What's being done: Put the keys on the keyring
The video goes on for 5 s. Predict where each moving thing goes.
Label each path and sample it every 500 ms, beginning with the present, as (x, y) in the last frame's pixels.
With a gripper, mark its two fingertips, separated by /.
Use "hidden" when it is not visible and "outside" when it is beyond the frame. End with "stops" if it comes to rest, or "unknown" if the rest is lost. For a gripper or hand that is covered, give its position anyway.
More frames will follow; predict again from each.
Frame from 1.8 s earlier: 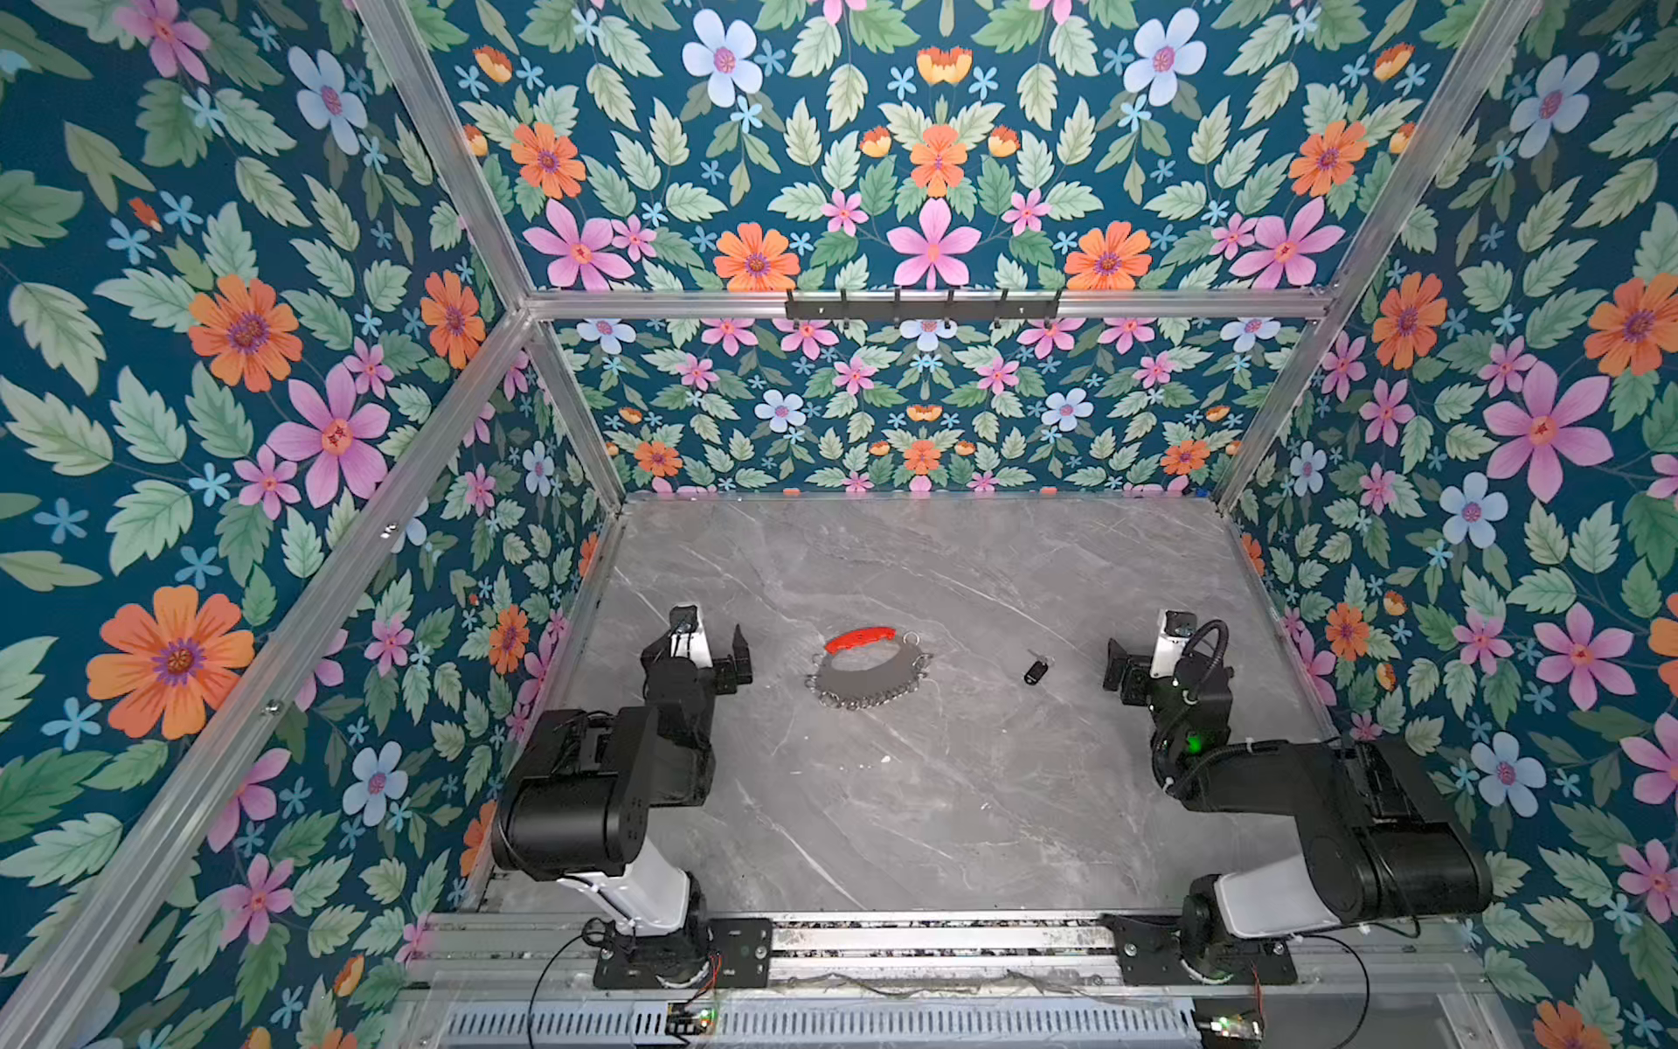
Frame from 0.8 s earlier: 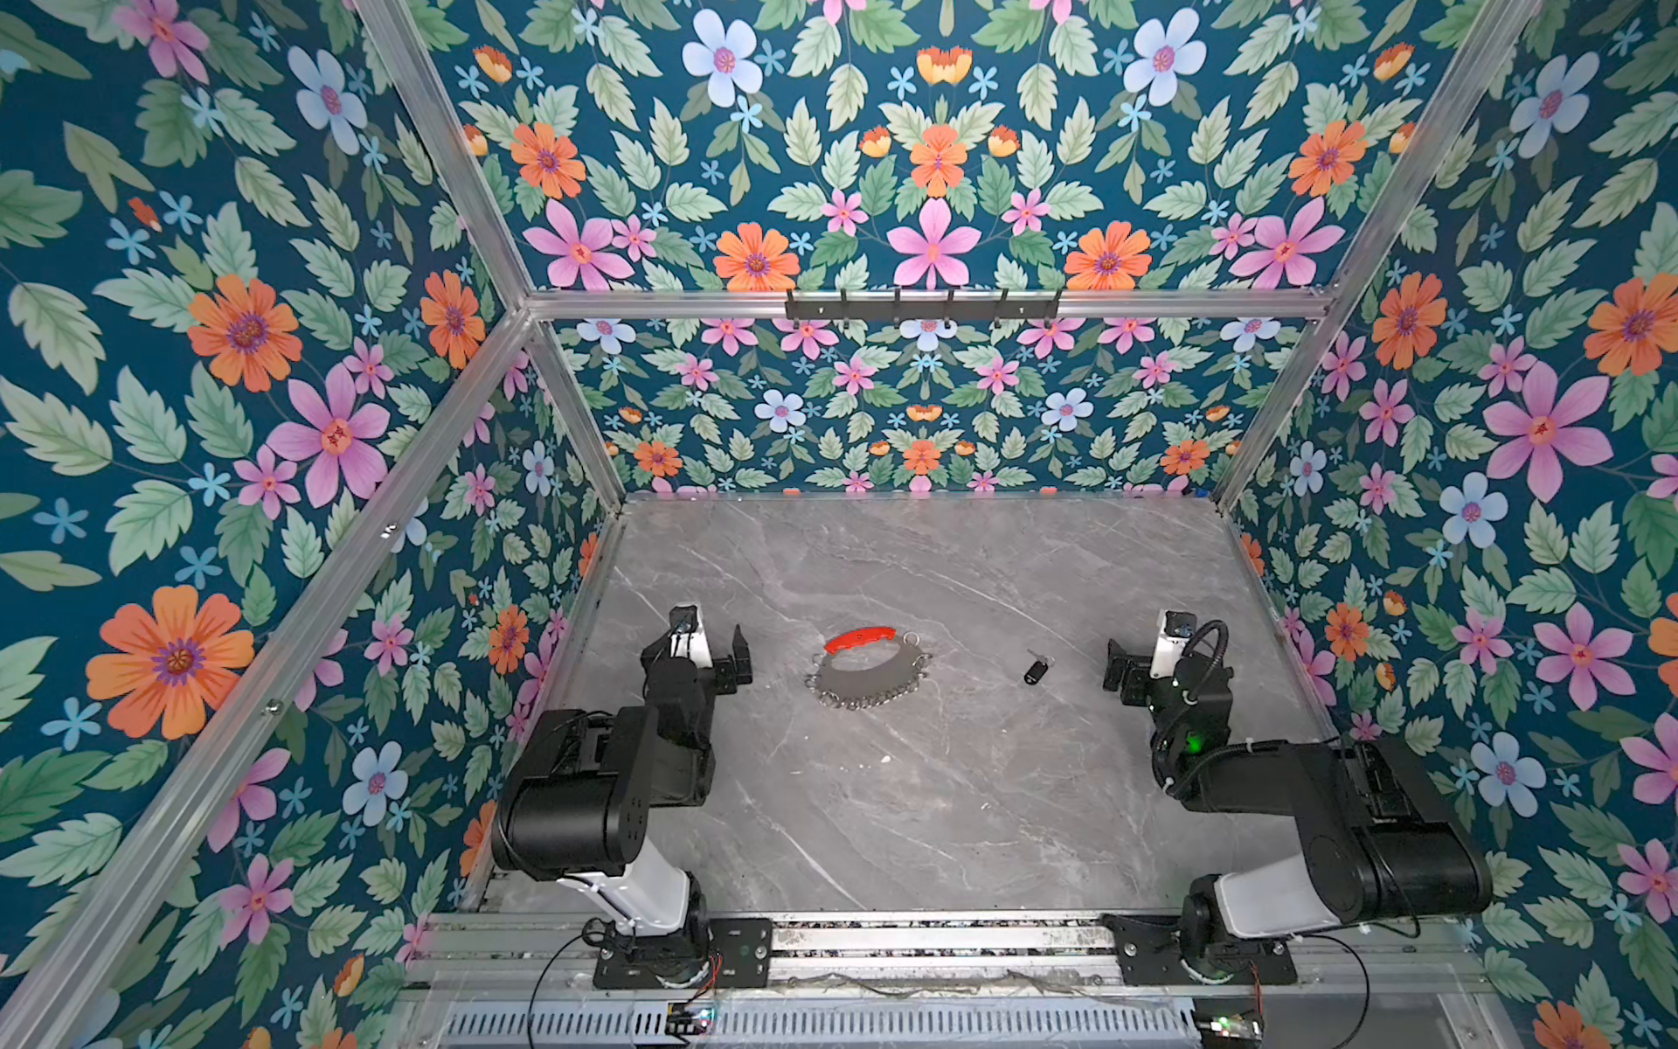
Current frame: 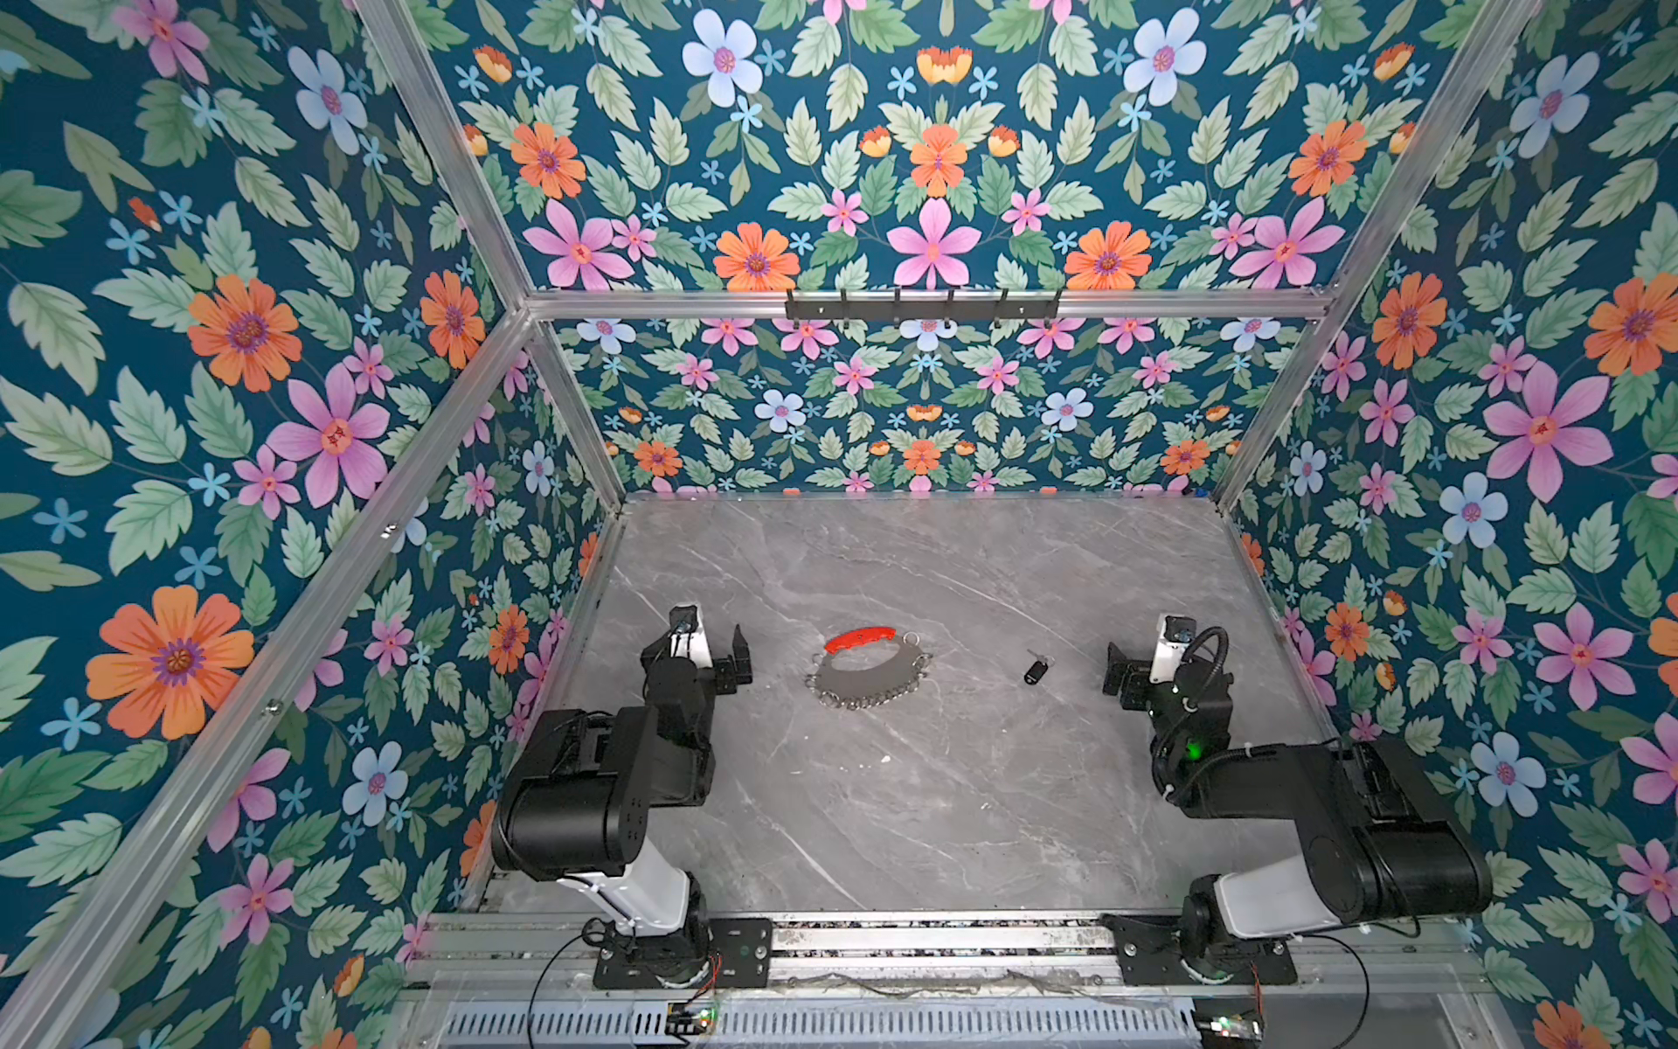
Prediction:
robot's left gripper: (671, 634)/(735, 630) (672, 639)/(736, 635) (663, 644)/(728, 636) (722, 575)/(791, 574) (796, 600)/(848, 600) (906, 620)/(919, 645) (913, 633)/(916, 650) (911, 649)/(912, 658) stops
robot's right gripper: (1111, 648)/(1174, 652) (1113, 640)/(1176, 644) (1087, 645)/(1153, 640) (1084, 640)/(1145, 659) (1085, 646)/(1127, 666) stops

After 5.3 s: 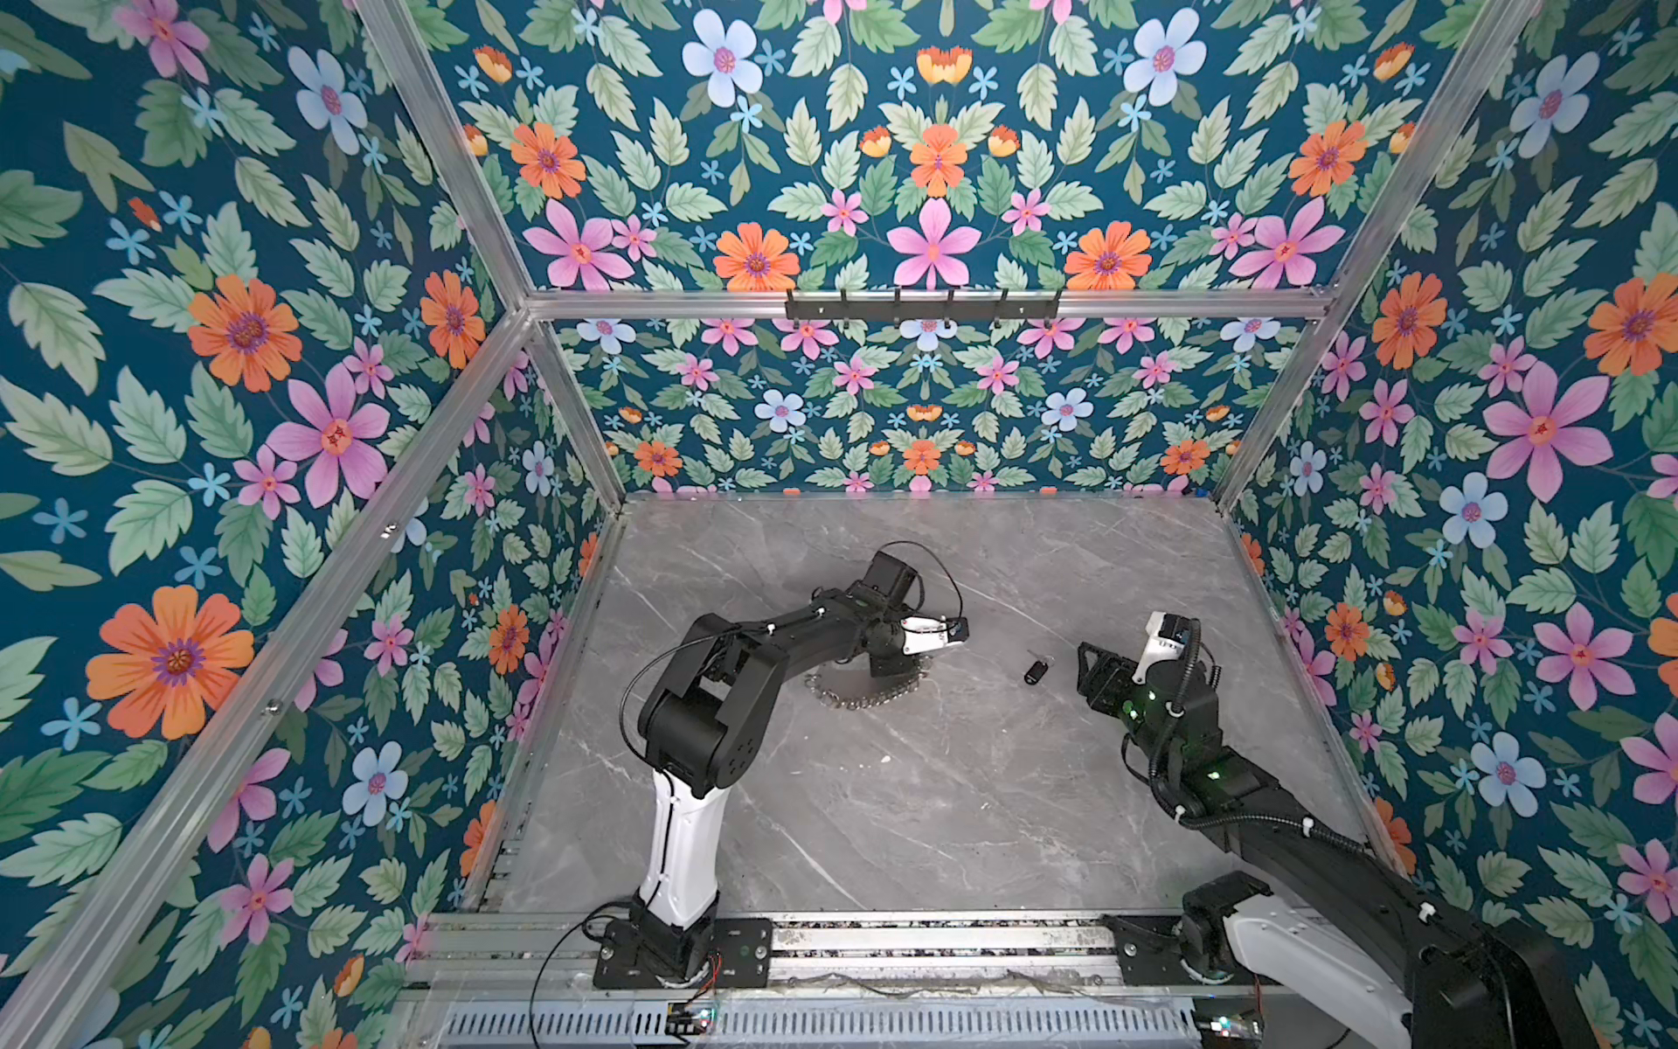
metal keyring holder with red handle: (868, 666) (869, 665) (871, 663) (873, 661) (873, 661) (875, 661) (874, 665) (882, 663) (915, 638) (959, 635) (959, 656)
robot's left gripper: (917, 651)/(917, 661) (919, 648)/(921, 664) (925, 648)/(926, 664) (928, 652)/(928, 654) (926, 649)/(926, 649) (929, 643)/(929, 644) (928, 656)/(928, 657) (929, 662)/(929, 662) (940, 603)/(940, 603) (962, 594)/(963, 594) (976, 623)/(976, 624)
robot's right gripper: (1080, 648)/(1116, 662) (1080, 648)/(1117, 662) (1080, 648)/(1117, 661) (1081, 647)/(1118, 661) (1080, 648)/(1118, 662) (1081, 649)/(1118, 662) (1080, 650)/(1117, 664) (1079, 651)/(1116, 665) (1076, 649)/(1113, 661) (1064, 628)/(1098, 639) (1012, 593)/(1015, 595)

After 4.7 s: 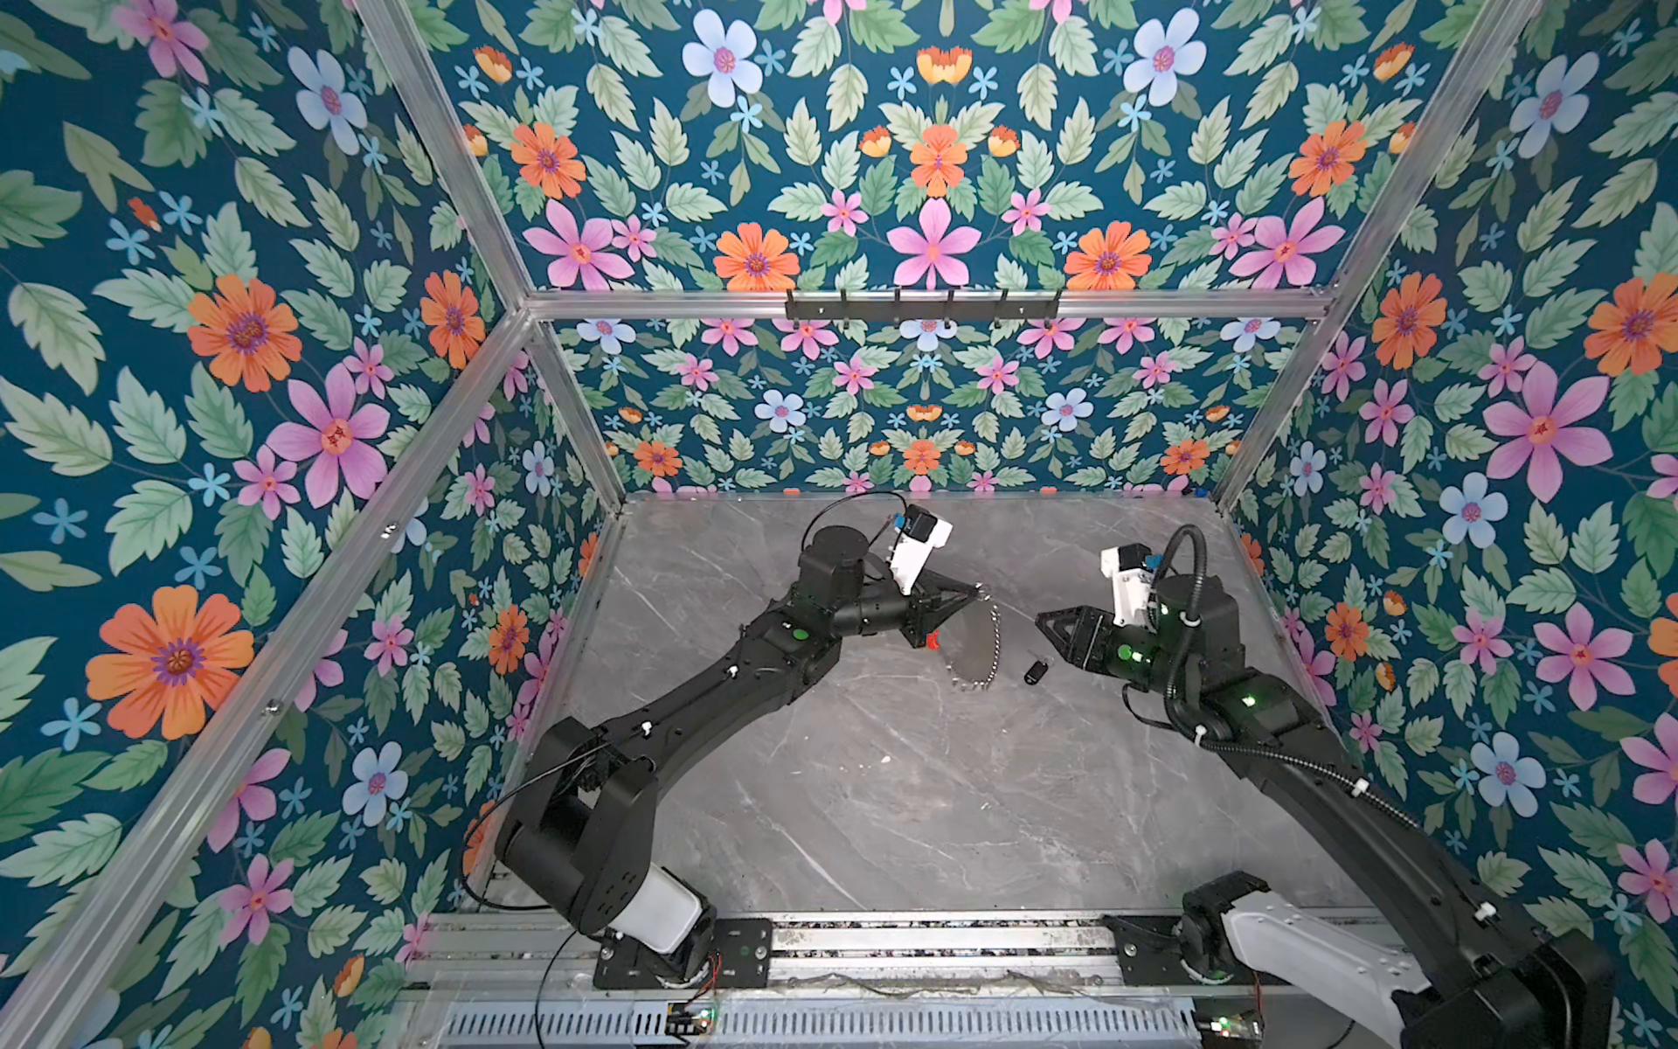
metal keyring holder with red handle: (962, 640) (957, 666) (924, 598) (914, 570) (916, 553) (943, 538) (959, 530) (941, 534) (933, 543) (943, 547) (960, 580)
robot's left gripper: (978, 595)/(979, 595) (976, 607)/(976, 607) (938, 549)/(938, 550) (928, 515)/(928, 515) (938, 497)/(938, 497) (938, 484)/(938, 484) (938, 478)/(938, 478) (941, 477)/(941, 477) (941, 479)/(941, 479) (916, 497)/(921, 507) (926, 506)/(927, 515)
robot's right gripper: (1036, 619)/(1052, 624) (998, 585)/(1001, 586) (981, 555)/(987, 557) (956, 522)/(960, 523) (959, 504)/(962, 504) (960, 485)/(963, 487) (952, 474)/(954, 476) (950, 474)/(950, 475) (950, 477)/(950, 477) (961, 499)/(962, 499) (968, 537)/(968, 536)

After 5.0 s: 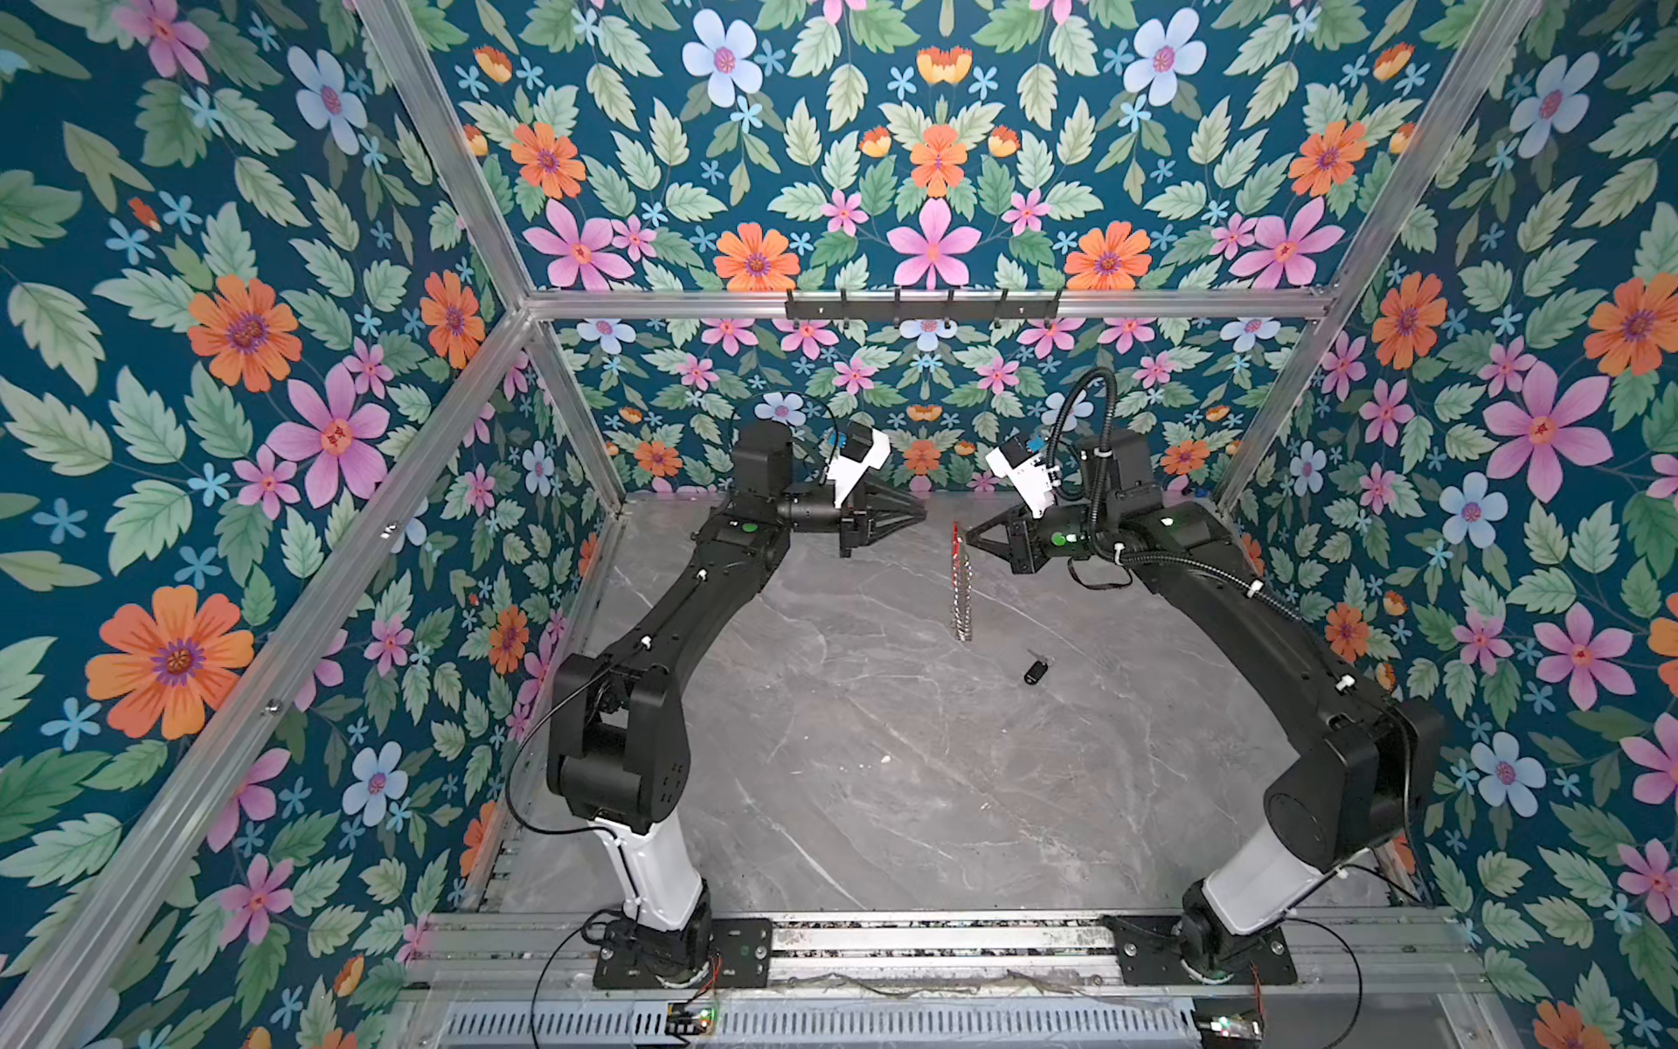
metal keyring holder with red handle: (960, 580) (938, 576) (929, 575) (931, 576) (931, 572) (932, 570) (924, 542) (921, 510) stops
robot's left gripper: (926, 506)/(927, 515) (943, 519)/(944, 529) (941, 514)/(942, 522) (932, 513)/(932, 521) (932, 517)/(933, 523) (933, 524)/(933, 524) (921, 474)/(921, 474) (921, 460)/(921, 460) (915, 448)/(915, 448) stops
robot's right gripper: (968, 537)/(968, 536) (955, 526)/(955, 525) (944, 535)/(945, 534) (943, 530)/(943, 529) (936, 525)/(936, 524) (934, 526)/(937, 523) (973, 497)/(978, 495) (940, 480)/(941, 480) (942, 461)/(943, 461) (929, 446)/(931, 445) (921, 439)/(923, 438)

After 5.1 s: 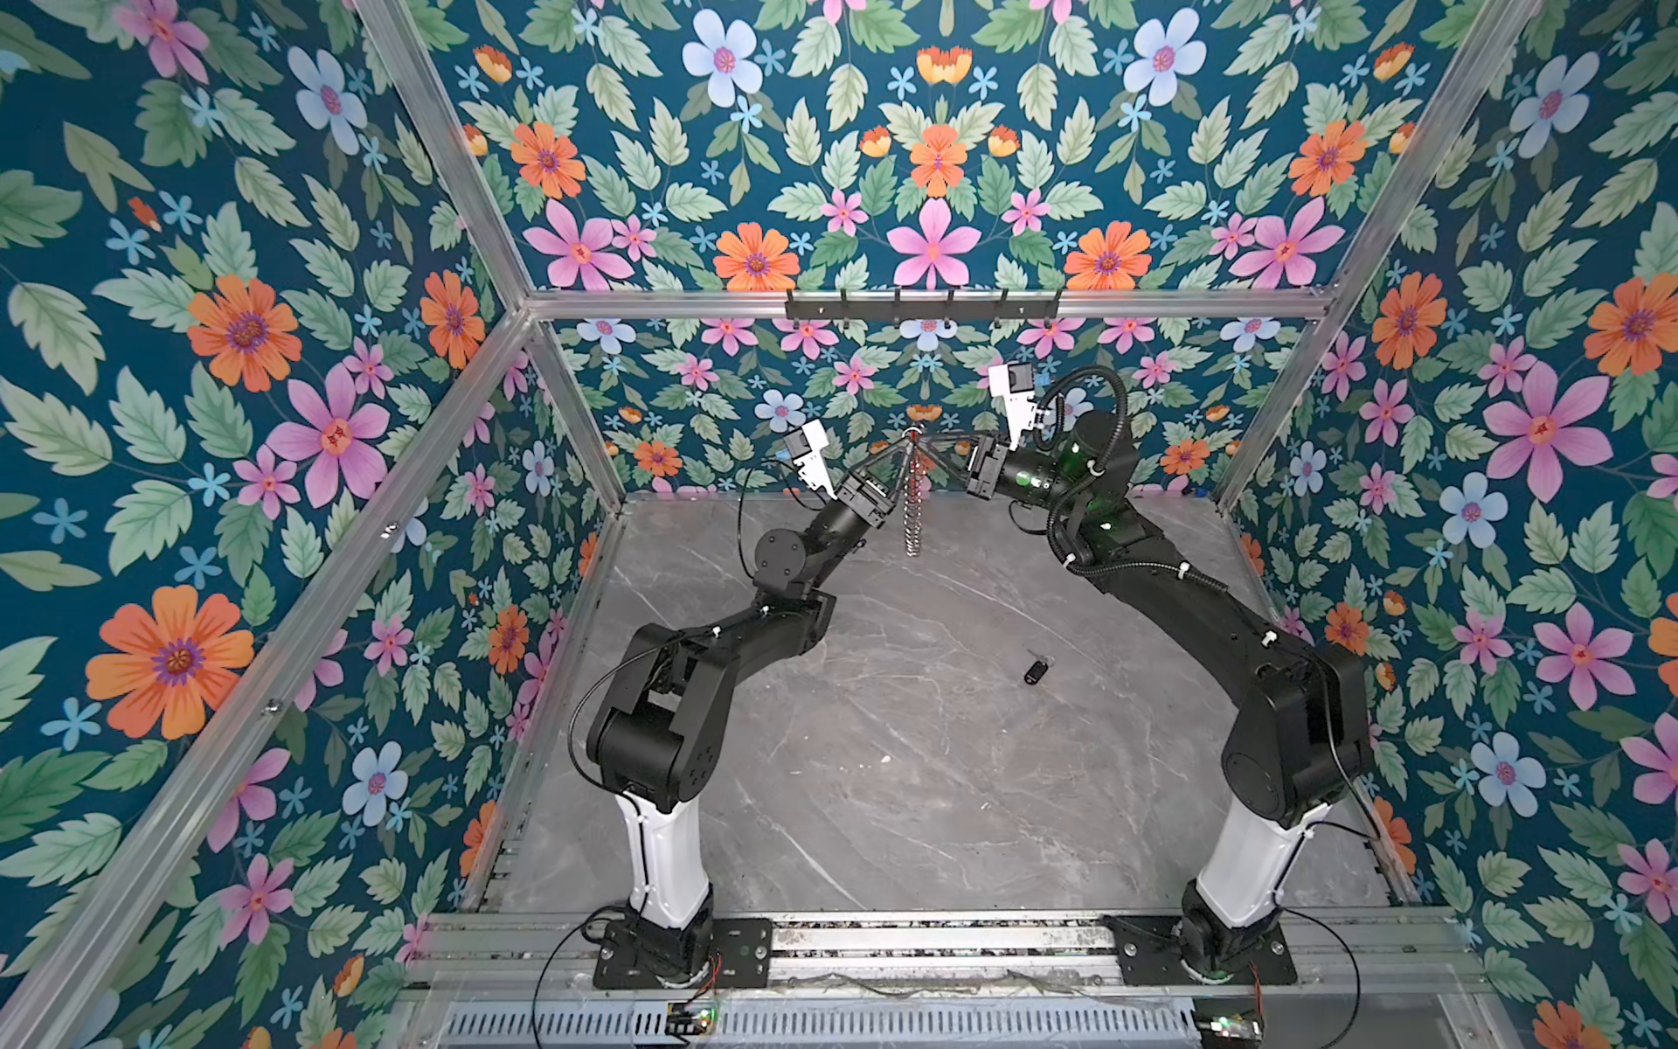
metal keyring holder with red handle: (915, 493) (917, 495) (918, 496) (920, 493) (925, 490) (930, 511) (929, 532) (927, 544) (928, 552) (933, 548) (918, 550)
robot's left gripper: (910, 441)/(910, 441) (910, 442)/(910, 442) (911, 440)/(911, 440) (911, 440)/(911, 440) (912, 440)/(912, 440) (899, 464)/(902, 465) (922, 478)/(926, 485) (934, 491)/(933, 497) stops
robot's right gripper: (920, 439)/(921, 438) (924, 436)/(928, 435) (921, 438)/(923, 437) (918, 433)/(919, 433) (916, 429)/(916, 429) (932, 445)/(932, 445) (948, 489)/(948, 489) (945, 502)/(945, 501) (941, 490)/(941, 489) stops

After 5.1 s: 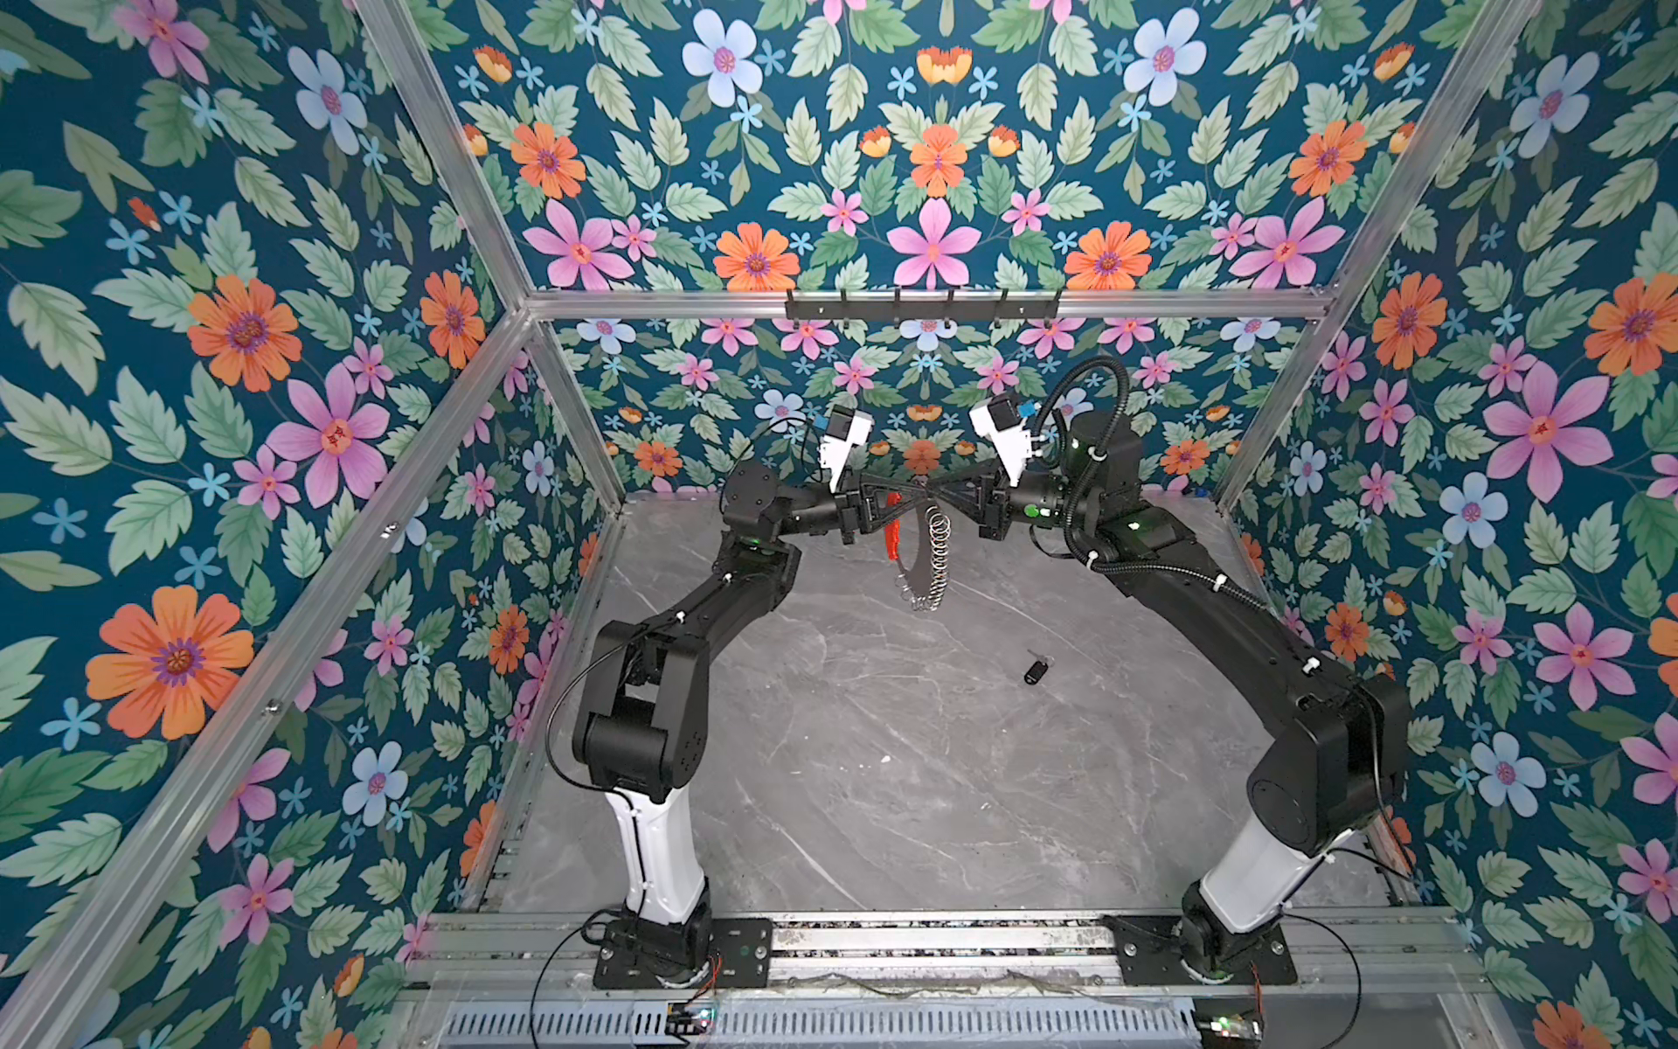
metal keyring holder with red handle: (915, 551) (907, 551) (907, 532) (889, 519) (892, 515) (908, 528) (919, 515) (926, 514) (926, 521) stops

